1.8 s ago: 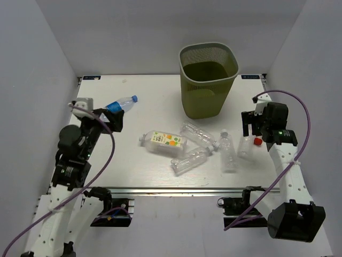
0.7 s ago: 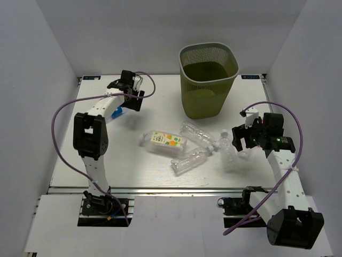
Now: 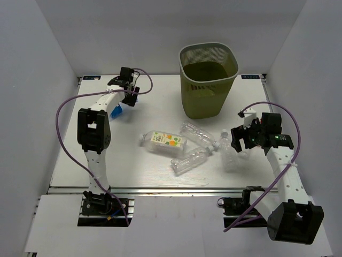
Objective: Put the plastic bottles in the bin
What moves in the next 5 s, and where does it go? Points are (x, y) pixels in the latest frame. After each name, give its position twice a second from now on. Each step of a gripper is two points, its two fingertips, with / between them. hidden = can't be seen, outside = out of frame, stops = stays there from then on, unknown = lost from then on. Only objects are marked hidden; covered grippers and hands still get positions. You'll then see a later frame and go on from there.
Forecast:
blue-label bottle: (119, 108) (120, 111) (132, 94) (149, 69) (184, 27) (205, 56) (197, 93) stops
clear bottle: (192, 160) (192, 160) (192, 160) (192, 160) (192, 160) (192, 160) (192, 160) (192, 161) (196, 146) (199, 79) (207, 64)
robot's left gripper: (115, 100)/(128, 105) (110, 107)/(123, 113) (122, 113)/(122, 113) (148, 71)/(152, 72) (189, 27)/(192, 28) (200, 43)/(210, 45) (153, 57)/(171, 59) (136, 127)/(153, 121) (145, 137)/(161, 128) (151, 148)/(165, 137) (153, 149)/(166, 137)
robot's right gripper: (232, 144)/(247, 137) (230, 146)/(244, 139) (223, 154)/(230, 138) (213, 162)/(209, 144) (204, 156)/(202, 139) (205, 155)/(204, 138) (202, 161)/(197, 145) (194, 161)/(189, 154) (204, 160)/(199, 149) (199, 76)/(208, 64) (195, 56)/(210, 45)

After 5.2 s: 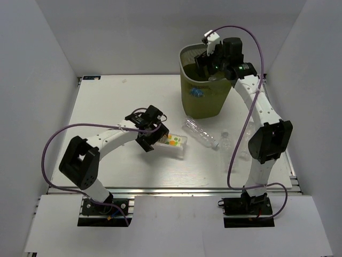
large fruit-label bottle: (165, 143) (172, 136) (173, 135) (174, 133) (178, 131) (179, 133) (174, 140) (173, 117) (186, 64) (201, 44) (198, 68)
robot's left gripper: (153, 148)/(166, 136) (162, 140)/(174, 128) (164, 135)/(175, 121) (164, 137)/(176, 124) (168, 135)/(180, 124) (169, 137)/(182, 127) (166, 140)/(180, 133) (162, 119)/(179, 113) (175, 64)/(192, 59) (192, 47)/(207, 40) (185, 49)/(200, 41)
robot's right gripper: (195, 70)/(209, 60) (203, 82)/(217, 71) (203, 94)/(217, 83) (205, 98)/(219, 87) (207, 100)/(220, 90) (207, 103)/(220, 92) (207, 105)/(220, 94) (208, 108)/(221, 98) (216, 116)/(230, 107) (219, 130)/(233, 121) (219, 135)/(233, 127)

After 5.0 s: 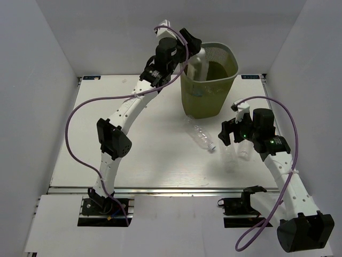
large fruit-label bottle: (198, 67) (198, 82) (199, 87) stops
clear bottle: (199, 133) (199, 133) (199, 133) (199, 133) (199, 133) (200, 133) (197, 138) (200, 131) (208, 47) (206, 64) (206, 78)
clear bottle with blue-and-white cap: (228, 152) (228, 151) (227, 150) (226, 141) (236, 96) (224, 40) (214, 65) (213, 72) stops
robot's left gripper: (185, 49)/(200, 41) (167, 55)/(185, 51) (150, 128)/(166, 125) (175, 141)/(192, 140) (189, 140)/(205, 135) (193, 133)/(208, 125) (190, 140)/(204, 133) (189, 140)/(200, 139) (205, 40)/(220, 38) (186, 57)/(205, 54) (187, 67)/(208, 71)
robot's right gripper: (219, 135)/(233, 127) (220, 139)/(234, 133) (220, 149)/(233, 147) (226, 145)/(227, 145) (234, 105)/(240, 101) (220, 45)/(225, 43) (212, 60)/(226, 55) (248, 101)/(258, 101) (249, 129)/(264, 132) (257, 133)/(273, 137) (257, 132)/(271, 136)

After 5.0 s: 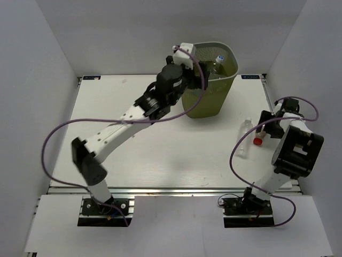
clear bottle: (244, 139) (231, 134) (214, 130) (210, 128) (212, 133) (211, 136) (215, 133) (213, 126) stops
red-capped bottle: (262, 131) (262, 127) (253, 133) (255, 83) (228, 53) (203, 71) (197, 74) stops
robot's left gripper: (187, 67)/(208, 71) (176, 123)/(193, 129) (185, 130)/(201, 136) (190, 128)/(206, 135) (190, 127)/(205, 135) (201, 135)/(218, 130) (199, 144)/(214, 138) (184, 144)/(201, 142) (155, 150)/(173, 148) (154, 153)/(171, 150) (153, 154)/(170, 151)
robot's right gripper: (257, 132)/(271, 136) (256, 128)/(267, 130) (247, 133)/(257, 133) (253, 83)/(263, 77) (220, 50)/(227, 43) (222, 52)/(233, 47) (241, 84)/(254, 79) (239, 107)/(248, 98) (224, 127)/(224, 110) (220, 131)/(215, 116) (217, 136)/(210, 124)

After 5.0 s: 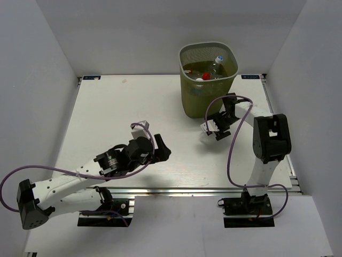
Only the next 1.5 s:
clear bottle: (214, 128) (212, 128) (207, 79) (208, 32)
robot's left gripper: (153, 154)/(170, 151) (150, 151)/(167, 149) (150, 146)/(167, 145) (152, 147)/(168, 146)
robot's right gripper: (217, 136)/(210, 124) (213, 136)/(208, 126) (199, 75)/(205, 61) (196, 41)/(210, 29)

